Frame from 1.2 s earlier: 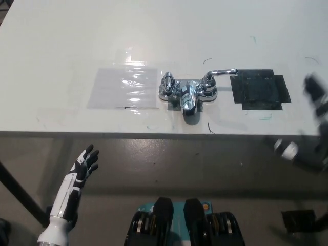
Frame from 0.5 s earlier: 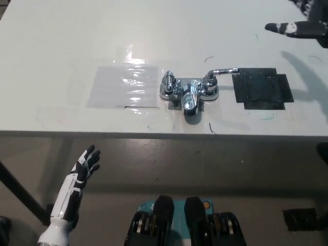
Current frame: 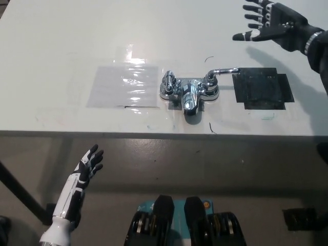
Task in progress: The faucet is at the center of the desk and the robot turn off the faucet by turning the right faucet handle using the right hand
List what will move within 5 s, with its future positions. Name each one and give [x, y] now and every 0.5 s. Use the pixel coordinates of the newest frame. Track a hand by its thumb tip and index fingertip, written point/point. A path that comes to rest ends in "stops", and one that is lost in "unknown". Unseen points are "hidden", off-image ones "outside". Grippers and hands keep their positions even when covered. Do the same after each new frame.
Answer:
chrome faucet lever handle: [218, 76] [218, 76] [218, 76] [218, 76] [215, 76] [211, 77] [209, 79] [206, 79] [201, 79] [202, 80] [204, 81]
left robot hand: [81, 161]/[97, 145] [82, 159]/[98, 142] [82, 159]/[98, 142] [82, 159]/[98, 142] [82, 159]/[98, 142] [91, 164]/[98, 142] stops
right robot hand: [233, 38]/[244, 0] [215, 56]/[223, 18] [210, 74]/[218, 37] [208, 83]/[220, 47] [203, 81]/[212, 47] [199, 85]/[204, 52] [200, 95]/[202, 55] [194, 98]/[200, 54] [179, 92]/[200, 50] [170, 88]/[204, 49] [167, 82]/[210, 47]

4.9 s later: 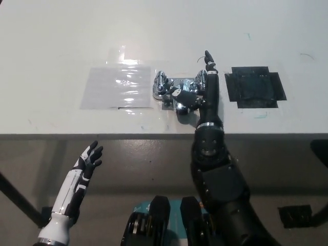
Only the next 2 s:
left robot hand: [91, 164]/[96, 141] [88, 162]/[95, 138] [87, 165]/[94, 141] [85, 165]/[93, 140] [84, 174]/[91, 150]
right robot hand: [165, 86]/[207, 51] [175, 69]/[221, 32] [250, 31]/[319, 0] [252, 145]/[316, 92] [239, 194]/[282, 143]

